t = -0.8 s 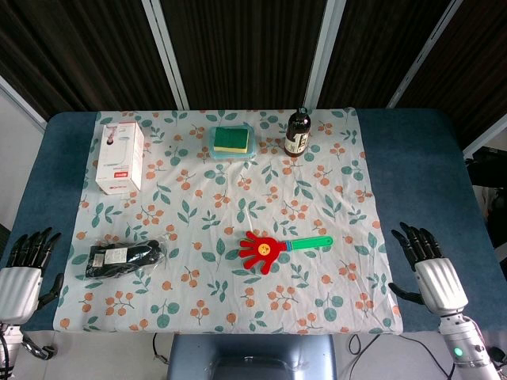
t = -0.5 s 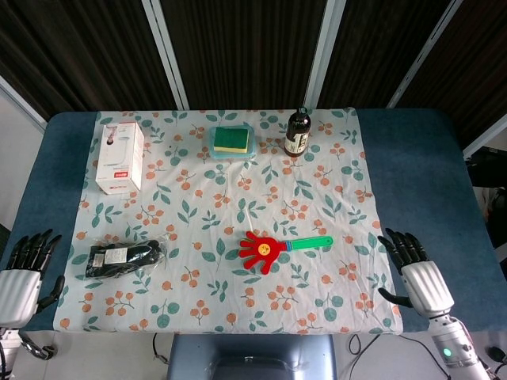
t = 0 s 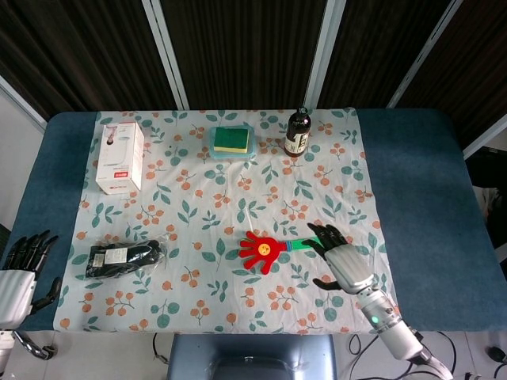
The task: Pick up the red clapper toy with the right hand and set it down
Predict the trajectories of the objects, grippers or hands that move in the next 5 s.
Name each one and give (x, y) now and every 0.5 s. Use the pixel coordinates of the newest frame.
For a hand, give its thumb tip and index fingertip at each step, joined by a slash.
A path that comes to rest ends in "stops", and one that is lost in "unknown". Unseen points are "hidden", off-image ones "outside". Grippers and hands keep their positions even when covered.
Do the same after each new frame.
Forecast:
red hand-shaped clapper toy with green handle: (280, 249) (280, 249) (280, 249) (280, 249) (280, 249) (278, 249) (272, 248) (267, 242) (259, 253) (263, 260) (287, 245)
right robot hand: (313, 279)/(302, 242) (306, 265)/(300, 239) (301, 253)/(298, 236) (300, 252)/(297, 236) (298, 251)/(297, 238) (297, 251)/(296, 238) (292, 251)/(291, 239) (289, 254)/(289, 241) (284, 263)/(284, 249) (287, 268)/(288, 254) (304, 265)/(306, 249)

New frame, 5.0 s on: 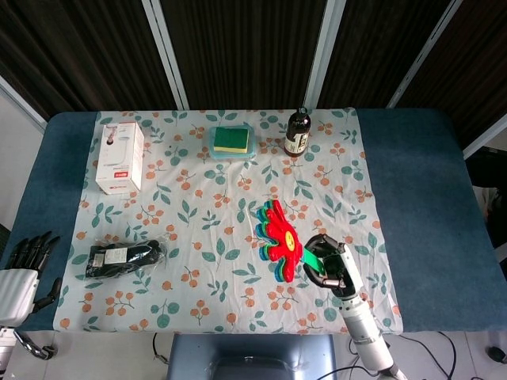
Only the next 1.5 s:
red hand-shaped clapper toy with green handle: (287, 245) (264, 262) (268, 262) (272, 262)
right robot hand: (304, 265)/(306, 249) (284, 269)/(284, 257) (289, 265)/(288, 253) (340, 276)/(332, 235)

